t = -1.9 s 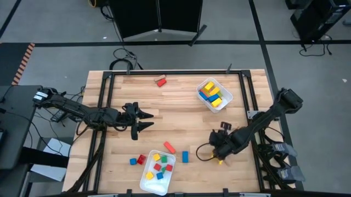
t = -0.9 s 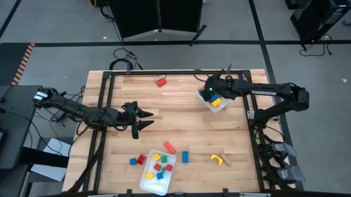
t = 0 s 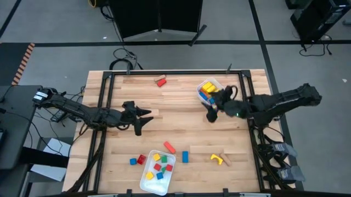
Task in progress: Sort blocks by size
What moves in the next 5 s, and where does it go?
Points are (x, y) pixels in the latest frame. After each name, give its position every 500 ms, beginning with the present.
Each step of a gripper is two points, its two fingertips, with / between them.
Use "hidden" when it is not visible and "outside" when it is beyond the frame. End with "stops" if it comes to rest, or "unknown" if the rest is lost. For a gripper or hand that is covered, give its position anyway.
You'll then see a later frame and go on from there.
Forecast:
robot's left gripper: (152, 112)/(154, 118) (148, 106)/(152, 110) (156, 86)/(161, 90) (161, 80)/(166, 84) (155, 82)/(160, 88) (147, 75)/(152, 80) (146, 76)/(149, 81) (140, 94)/(142, 101) (129, 130)/(131, 137) (130, 150)/(129, 160) (133, 156)/(132, 170)
robot's right gripper: (201, 102)/(208, 93) (196, 116)/(202, 106) (190, 120)/(196, 110) (191, 125)/(195, 114) (191, 126)/(195, 115) (192, 129)/(196, 119) (193, 129)/(196, 119) (192, 128)/(196, 118) (191, 125)/(195, 115) stops

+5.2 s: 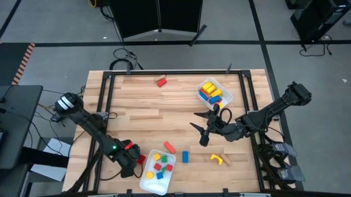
small blue cube: hidden hidden (140, 151) (152, 158) (155, 163) stops
plain wooden cylinder: (225, 159) (225, 159) (225, 159) (225, 159) (225, 159) (225, 159) hidden hidden hidden hidden (223, 132)
robot's left gripper: (132, 155)/(133, 169) (134, 155)/(135, 163) (134, 150)/(135, 155) (158, 157)/(156, 163) (159, 158)/(155, 169) (156, 138)/(155, 154) (154, 134)/(154, 148) (154, 130)/(154, 143) (154, 130)/(154, 143) (154, 130)/(154, 143) (154, 127)/(155, 139)
robot's right gripper: (190, 123)/(194, 114) (190, 123)/(194, 114) (190, 122)/(194, 113) (190, 121)/(193, 113) (190, 122)/(193, 114) (192, 131)/(195, 123) (215, 149)/(219, 142) (224, 162)/(229, 155) (227, 165)/(233, 157) (228, 161)/(231, 158) (227, 145)/(230, 142)

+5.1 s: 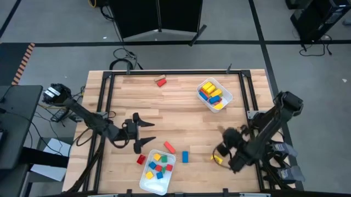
plain wooden cylinder: (223, 132) (219, 93) hidden hidden hidden hidden hidden hidden hidden hidden hidden
robot's left gripper: (155, 125)/(156, 137) (158, 115)/(162, 124) (151, 86)/(156, 91) (156, 83)/(161, 88) (158, 82)/(164, 88) (151, 77)/(154, 83) (140, 89)/(143, 94) (133, 121)/(132, 129) (140, 147)/(135, 160) (142, 153)/(136, 167) (145, 153)/(141, 167)
robot's right gripper: (224, 137)/(227, 134) (220, 101)/(223, 99) (212, 93)/(216, 90) (203, 97)/(212, 90) (198, 99)/(205, 92) (197, 102)/(204, 95) (195, 105)/(201, 97) (192, 105)/(199, 97) (190, 104)/(196, 97) stops

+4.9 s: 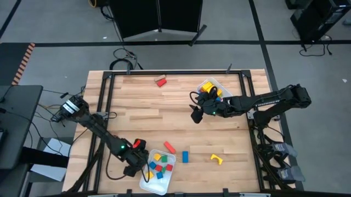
dark red block: hidden hidden hidden hidden (157, 174) (156, 184) (156, 183) (156, 183) (156, 183) (156, 183) hidden
yellow arch block: (217, 159) (217, 159) (217, 159) (217, 159) (217, 159) (217, 159) (217, 159) hidden (210, 125) (211, 104) hidden
robot's left gripper: (145, 153)/(140, 167) (146, 154)/(143, 164) (141, 148)/(139, 156) (158, 161)/(154, 169) (161, 167)/(156, 178) (162, 158)/(157, 172) (164, 138)/(163, 152) (166, 131)/(166, 144) (169, 111)/(172, 121) (156, 77)/(161, 83) (157, 76)/(162, 83)
robot's right gripper: (190, 106)/(195, 99) (190, 106)/(195, 99) (190, 106)/(195, 99) (189, 106)/(195, 99) (187, 124)/(190, 115) (200, 153)/(203, 141) (214, 162)/(218, 152) (215, 161)/(218, 154) (210, 147)/(211, 146) (215, 100)/(216, 100) (214, 94)/(217, 92)

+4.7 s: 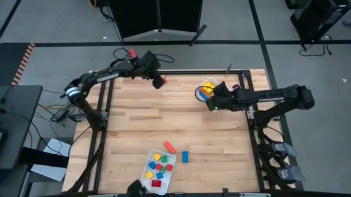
dark red block: (156, 183) hidden hidden hidden (156, 183) (156, 183) (156, 183) (156, 183) (156, 183) (161, 184) (166, 183)
white plastic tray of cubes: (158, 172) (158, 172) (158, 172) (158, 172) (158, 172) (158, 172) (158, 172) (158, 172) (158, 172) (162, 172) (165, 171)
robot's left gripper: (155, 73)/(160, 78) (156, 77)/(162, 85) (157, 78)/(163, 85) (149, 75)/(154, 82) (150, 72)/(153, 76) (149, 75)/(150, 81) (150, 77)/(150, 80) (150, 73)/(150, 73) (152, 78)/(152, 78) (152, 80)/(153, 83) (155, 77)/(157, 83)
robot's right gripper: (217, 94)/(218, 93) (211, 95)/(216, 91) (206, 94)/(214, 88) (205, 94)/(213, 88) (198, 109)/(202, 100) (193, 114)/(197, 104) (192, 114)/(196, 105) (184, 119)/(187, 110) (178, 134)/(178, 125) stops

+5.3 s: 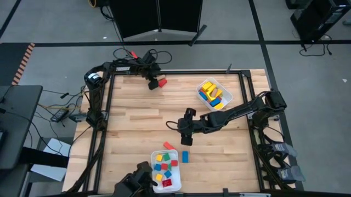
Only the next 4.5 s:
plain wooden block: (160, 78) (159, 79) (166, 82) (184, 85) (201, 86) (205, 90) stops
robot's left gripper: (157, 77)/(158, 83) (157, 80)/(158, 83) (156, 77)/(157, 79) (181, 88)/(182, 90) (197, 88)/(199, 90) (202, 86)/(205, 91) (192, 70)/(194, 74) (158, 74)/(160, 77) (146, 83)/(149, 86) (144, 88)/(146, 91)
robot's right gripper: (178, 131)/(179, 122) (177, 130)/(179, 121) (179, 116)/(182, 107) (194, 94)/(199, 84) (190, 98)/(195, 88) (190, 98)/(194, 89) (192, 115)/(195, 105) (188, 144)/(188, 135) (185, 147)/(183, 136) (179, 150)/(175, 140)

